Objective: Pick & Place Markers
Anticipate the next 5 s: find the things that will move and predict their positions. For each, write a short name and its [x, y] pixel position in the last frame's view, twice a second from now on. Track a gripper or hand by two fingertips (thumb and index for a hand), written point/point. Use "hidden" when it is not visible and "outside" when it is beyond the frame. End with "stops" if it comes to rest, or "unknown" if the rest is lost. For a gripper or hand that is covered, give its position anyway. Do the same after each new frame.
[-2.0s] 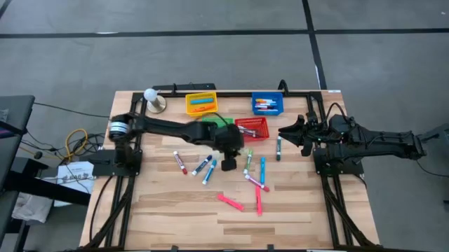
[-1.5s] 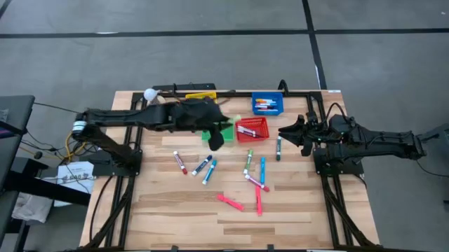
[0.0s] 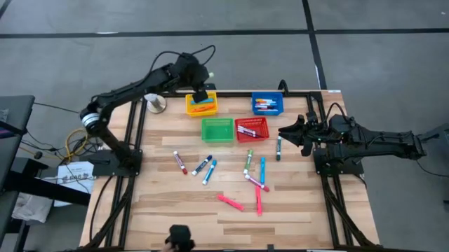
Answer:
yellow highlighter: [200, 78] [201, 90] [202, 100] [201, 101] [200, 103] [199, 105] stops
human hand: [173, 248]/[170, 243] [174, 247]/[178, 239] [175, 245]/[184, 236] outside outside outside [182, 246]/[178, 238] outside outside outside outside
robot's left gripper: [204, 76]/[205, 80] [208, 88]/[209, 91] [207, 100]/[208, 103] [206, 100]/[206, 103] [203, 105]/[203, 108] [203, 103]/[204, 108] [206, 94]/[207, 103] [216, 107]/[218, 116] [223, 151]/[222, 162] [232, 180]/[231, 191] [236, 189]/[234, 199]

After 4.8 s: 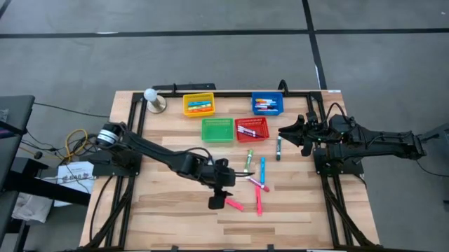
pink highlighter: [230, 202] [230, 202] [230, 202] [231, 203] [231, 198] [232, 179] [222, 135] [209, 98] [203, 79] [202, 76] [202, 89]
robot's left gripper: [233, 184]/[232, 195] [235, 195]/[233, 205] [235, 199]/[233, 209] [234, 199]/[231, 208] [233, 201]/[232, 204] [236, 183]/[235, 186] [226, 132]/[227, 136] [207, 91]/[209, 95] [203, 76]/[205, 80] [203, 75]/[204, 78] [204, 88]/[204, 91]

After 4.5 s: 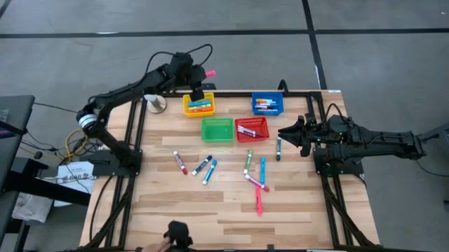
pink highlighter: [202, 76] [202, 89] [199, 102] [199, 105] [199, 105] [199, 107] stops
robot's left gripper: [203, 75]/[204, 78] [204, 88]/[204, 91] [199, 104]/[199, 107] [202, 104]/[202, 107] [201, 105]/[202, 108] [202, 105]/[202, 108] [201, 98]/[203, 105] [209, 98]/[211, 107] [218, 131]/[220, 139] [217, 139]/[220, 146] [208, 144]/[211, 151]
robot's right gripper: [278, 135]/[278, 131] [278, 135]/[278, 131] [278, 135]/[278, 131] [278, 135]/[278, 131] [278, 134]/[278, 131] [278, 134]/[278, 131] [278, 134]/[278, 130] [278, 134]/[278, 131] [278, 135]/[278, 132] [279, 141]/[278, 137] [272, 157]/[271, 152]

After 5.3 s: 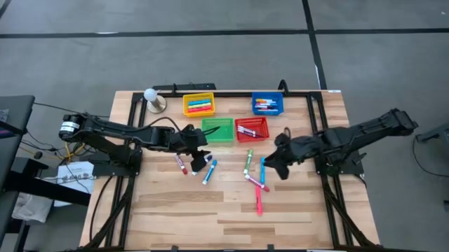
blue highlighter: [262, 170] [262, 170] [262, 170] [262, 170] [263, 170] [263, 169] [257, 162] [239, 149] [223, 140] [216, 141] [210, 141]
robot's left gripper: [208, 145]/[210, 152] [205, 137]/[206, 145] [191, 135]/[192, 143] [191, 137]/[192, 145] [191, 137]/[192, 145] [192, 136]/[193, 144] [192, 136]/[193, 144] [193, 138]/[194, 145] [199, 140]/[199, 146] [207, 136]/[207, 141] [211, 135]/[211, 140]
robot's right gripper: [264, 164]/[265, 160] [262, 169]/[266, 167] [262, 173]/[267, 172] [260, 174]/[266, 172] [260, 173]/[266, 172] [262, 173]/[266, 172] [259, 167]/[261, 166] [238, 151]/[239, 150] [218, 141]/[219, 140] [208, 145]/[209, 144] [208, 145]/[209, 144]

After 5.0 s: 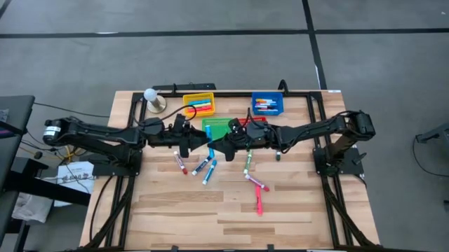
blue highlighter: [210, 141] [210, 141] [210, 140] [210, 138] [207, 128] [202, 114] [199, 102] stops
robot's left gripper: [211, 135]/[211, 140] [212, 134]/[212, 139] [213, 136]/[213, 137] [213, 134]/[213, 136] [212, 129]/[212, 131] [208, 117]/[209, 119] [203, 98]/[205, 101] [204, 92]/[205, 94] [204, 100]/[204, 103] stops
robot's right gripper: [208, 145]/[209, 144] [208, 145]/[209, 144] [208, 145]/[209, 144] [209, 150]/[210, 147] [219, 150]/[220, 144] [248, 157]/[248, 150] [250, 144]/[251, 137] [251, 137]/[253, 131] stops

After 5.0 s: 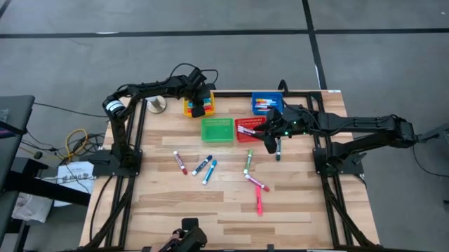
robot's left gripper: [203, 101]/[204, 104] [203, 100]/[204, 105] [203, 89]/[205, 95] [199, 98]/[202, 102] [196, 123]/[198, 127] [190, 126]/[191, 131] [185, 131]/[187, 135] [186, 133]/[186, 137] stops
robot's right gripper: [251, 135]/[253, 130] [251, 135]/[253, 130] [252, 138]/[253, 133] [257, 162]/[256, 156] [268, 190]/[266, 184] [261, 205]/[263, 202] [250, 205]/[255, 205] [252, 203]/[257, 202] [256, 203]/[262, 203] stops

